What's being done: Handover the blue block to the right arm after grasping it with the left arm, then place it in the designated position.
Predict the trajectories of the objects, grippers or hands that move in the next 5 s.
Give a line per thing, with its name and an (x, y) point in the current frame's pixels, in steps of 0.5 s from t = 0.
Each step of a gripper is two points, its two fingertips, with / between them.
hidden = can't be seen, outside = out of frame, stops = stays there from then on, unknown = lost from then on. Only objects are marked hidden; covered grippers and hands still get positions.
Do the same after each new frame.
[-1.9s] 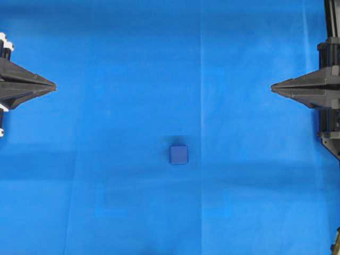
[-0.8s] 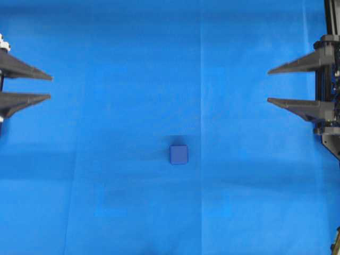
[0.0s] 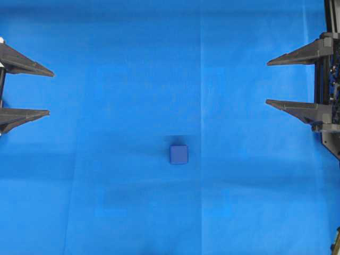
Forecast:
robot's left gripper: (53, 69)/(45, 117) (75, 77)/(67, 123) (131, 99)/(124, 144) (181, 123)/(173, 170) (206, 129)/(200, 174) (200, 128)/(196, 171) (189, 133)/(188, 174) (188, 133)/(187, 174) (188, 133)/(186, 174) (187, 133)/(186, 174) (184, 138)/(184, 176)

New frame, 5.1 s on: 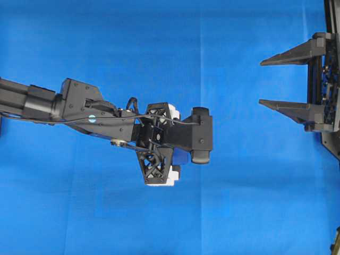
blue block: (179, 155) (179, 155) (179, 155) (179, 154) (177, 151) (175, 146) (175, 144) (175, 143) (174, 143) (171, 141) (160, 131)
robot's left gripper: (183, 139)/(183, 176) (181, 143)/(181, 177) (182, 144)/(182, 178) (182, 149)/(182, 168) (179, 147)/(179, 166) (181, 141)/(181, 164) (181, 138)/(180, 162) (181, 138)/(180, 162) (180, 138)/(180, 161) (178, 136)/(177, 160) (169, 123)/(166, 148)

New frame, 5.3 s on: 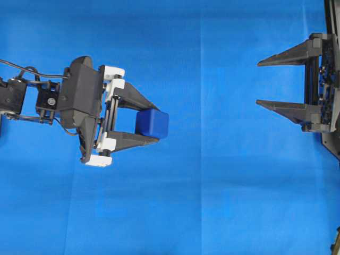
blue block: (152, 124) (151, 117) stops
robot's left gripper: (161, 115)/(157, 141) (160, 109)/(158, 135) stops
robot's right gripper: (262, 107)/(261, 59) (262, 107)/(261, 59) (262, 107)/(261, 59) (266, 128)/(261, 77) (267, 141)/(267, 96) (261, 136)/(264, 106) (260, 136)/(263, 106) (261, 138)/(263, 108) (261, 139)/(264, 109) (231, 142)/(227, 117) (180, 141)/(168, 119)

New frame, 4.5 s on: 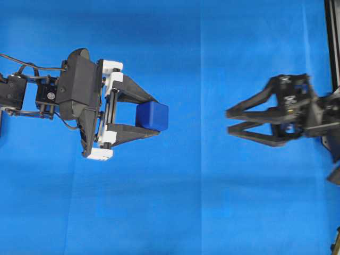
blue block: (152, 116) (151, 116) (151, 116) (151, 115) (151, 115) (150, 114) (160, 112) (176, 110) (191, 108) (206, 106) (210, 105)
robot's left gripper: (160, 107)/(158, 133) (160, 107)/(158, 132) (160, 106)/(158, 132) (160, 106)/(157, 132) (159, 107)/(157, 133) (161, 103)/(157, 138) (161, 98)/(156, 145) (151, 96)/(146, 143) stops
robot's right gripper: (231, 142)/(227, 116) (180, 141)/(168, 119) (156, 137)/(140, 115) (155, 133)/(141, 116) (152, 129)/(143, 117) (152, 128)/(143, 116) (154, 127)/(146, 115) (190, 120)/(185, 108) (207, 116)/(203, 104) (209, 118)/(206, 97) (212, 117)/(210, 95)

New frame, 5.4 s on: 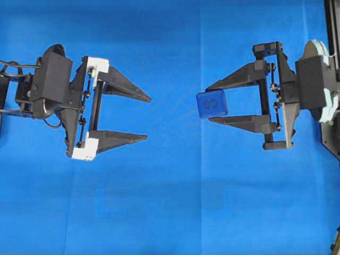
blue block: (211, 104) (211, 104) (213, 104) (218, 105) (224, 107) (222, 108) (214, 115) (192, 131) (181, 139) (177, 142) (181, 143)
robot's right gripper: (212, 117)/(210, 94) (212, 117)/(210, 95) (212, 117)/(210, 94) (218, 120)/(217, 99) (221, 119)/(221, 99) (221, 119)/(221, 99) (210, 126)/(209, 106) (187, 145)/(186, 127) (176, 150)/(176, 135) (173, 152)/(174, 138) (171, 154)/(172, 138)

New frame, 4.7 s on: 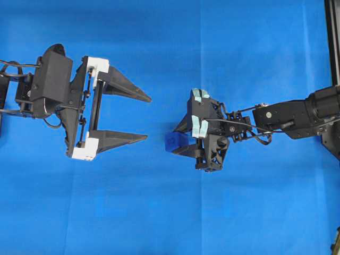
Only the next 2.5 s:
blue block: (176, 142) (183, 144) stops
robot's right gripper: (172, 152)/(173, 138) (169, 161)/(172, 131) (170, 157)/(174, 126) (187, 144)/(188, 108) (216, 127)/(216, 85) (220, 126)/(219, 83)

